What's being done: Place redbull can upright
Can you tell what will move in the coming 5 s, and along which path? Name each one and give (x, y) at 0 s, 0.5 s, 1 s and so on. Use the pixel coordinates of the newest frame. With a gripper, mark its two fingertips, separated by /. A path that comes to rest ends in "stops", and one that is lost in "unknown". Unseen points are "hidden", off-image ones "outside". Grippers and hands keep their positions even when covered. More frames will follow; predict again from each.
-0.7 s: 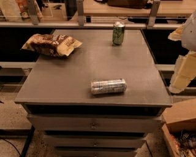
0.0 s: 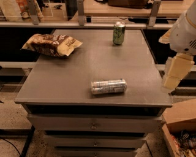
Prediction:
silver Red Bull can: (109, 86) (109, 86) (109, 86) (109, 86) (109, 86) (109, 86) (109, 86) (108, 87) (108, 88) (109, 86) (111, 79)
robot gripper: (166, 91)/(160, 41) (148, 95)/(144, 49) (131, 99)/(129, 57) (117, 102)/(117, 63) (112, 104)/(112, 66) (106, 105)/(108, 68) (102, 103)/(105, 74) (102, 98)/(104, 80) (101, 97)/(103, 83) (102, 95)/(104, 81) (104, 88)/(105, 74)

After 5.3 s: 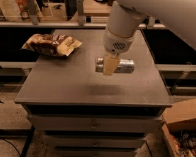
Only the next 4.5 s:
silver Red Bull can: (115, 66) (115, 65) (116, 66) (118, 64) (120, 63) (120, 64) (121, 64) (121, 64) (122, 64) (126, 65)
robot gripper: (107, 75)/(109, 61) (107, 74)/(109, 60) (108, 73)/(110, 59) (111, 70)/(113, 56) (114, 67)/(116, 53) (115, 66)/(117, 54) (116, 66)/(119, 54) (117, 65)/(119, 54) (117, 64)/(120, 54) (124, 78)/(126, 49)

